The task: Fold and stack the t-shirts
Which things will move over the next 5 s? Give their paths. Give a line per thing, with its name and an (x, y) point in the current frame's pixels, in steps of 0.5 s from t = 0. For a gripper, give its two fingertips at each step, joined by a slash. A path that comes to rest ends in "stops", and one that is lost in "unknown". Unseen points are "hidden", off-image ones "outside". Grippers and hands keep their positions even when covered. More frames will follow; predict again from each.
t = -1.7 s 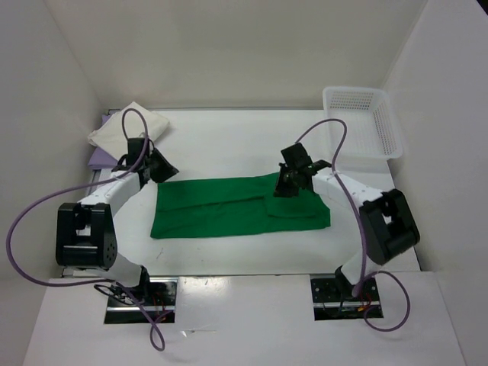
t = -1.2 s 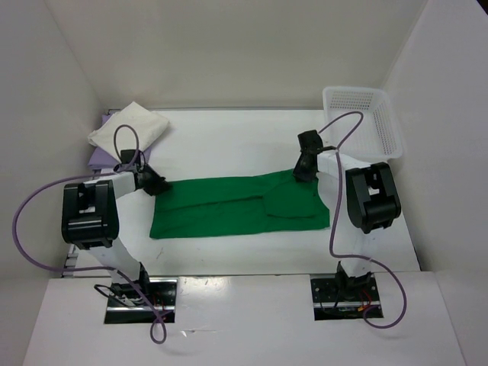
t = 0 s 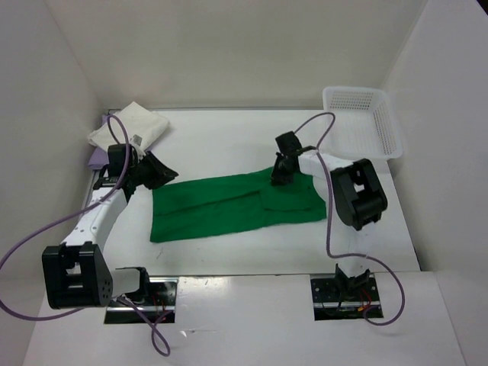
green t-shirt: (239, 204) (224, 186) (218, 179) (220, 180) (222, 182) (238, 195) (239, 194) (239, 190) (229, 182) (225, 179) (226, 179)
robot's left gripper: (174, 176)/(176, 174) (175, 182)/(178, 179) (178, 173)/(178, 173) (177, 168)/(179, 167) (183, 167)/(187, 165) (206, 158)/(215, 155) (223, 147)/(230, 146) (234, 136)/(234, 136) (191, 143)/(206, 133) (188, 198)/(189, 197) (183, 230)/(190, 224)
robot's right gripper: (272, 183)/(272, 183) (236, 136)/(239, 137) (225, 159)/(225, 159) (203, 212)/(213, 215) (214, 217)/(214, 217) (255, 237)/(256, 237) (259, 225)/(265, 226) (264, 216)/(270, 218) (266, 217)/(272, 219) (246, 237)/(254, 239) (248, 242)/(254, 243)

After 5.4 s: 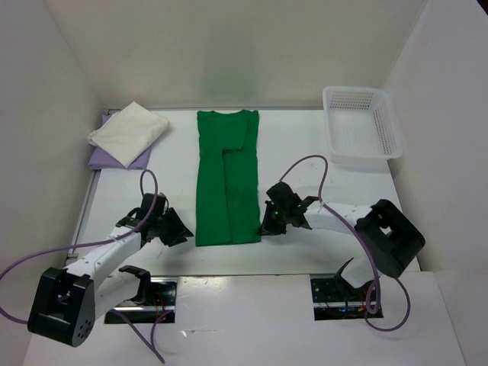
green t-shirt: (228, 178) (229, 178) (230, 178) (230, 183) (231, 181) (231, 169) (230, 161) (230, 161) (228, 164) (226, 166) (227, 170)
robot's left gripper: (187, 239)/(192, 235) (195, 247)/(203, 241) (199, 243)/(202, 242) (202, 244)/(202, 244) (203, 212)/(203, 212) (196, 171)/(196, 171) (194, 168)/(200, 164) (215, 174)/(219, 172) (209, 204)/(213, 202) (192, 215)/(203, 208) (199, 215)/(204, 212)
robot's right gripper: (259, 233)/(259, 233) (263, 240)/(270, 242) (261, 243)/(264, 244) (263, 249)/(263, 249) (273, 206)/(273, 206) (263, 168)/(263, 168) (262, 160)/(263, 160) (262, 170)/(262, 170) (258, 200)/(258, 200) (260, 209)/(267, 210) (257, 204)/(261, 205)

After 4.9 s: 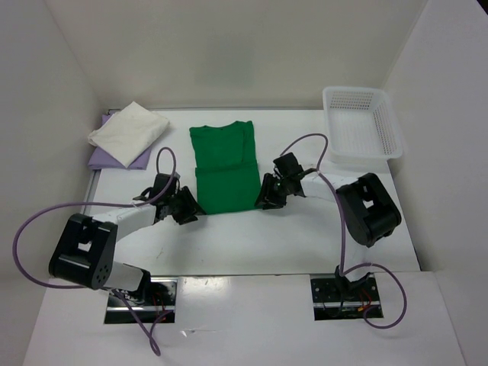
green t-shirt: (226, 168) (230, 178) (234, 193) (236, 181) (234, 177) (233, 175) (233, 175) (233, 175) (238, 174) (242, 149) (156, 126)
robot's left gripper: (197, 218)/(204, 213) (200, 214)/(200, 214) (198, 229)/(198, 229) (199, 167)/(199, 167) (194, 164)/(197, 161) (223, 160)/(228, 157) (221, 195)/(226, 191) (193, 187)/(205, 178) (209, 179)/(215, 174) (232, 128)/(232, 128) (123, 137)/(129, 122)
robot's right gripper: (256, 205)/(263, 207) (261, 207)/(261, 207) (264, 230)/(264, 230) (264, 160)/(264, 160) (255, 151)/(259, 152) (255, 150)/(255, 150) (241, 159)/(241, 159) (236, 154)/(243, 157) (254, 143)/(264, 145) (276, 166)/(286, 170) (277, 170)/(286, 174)

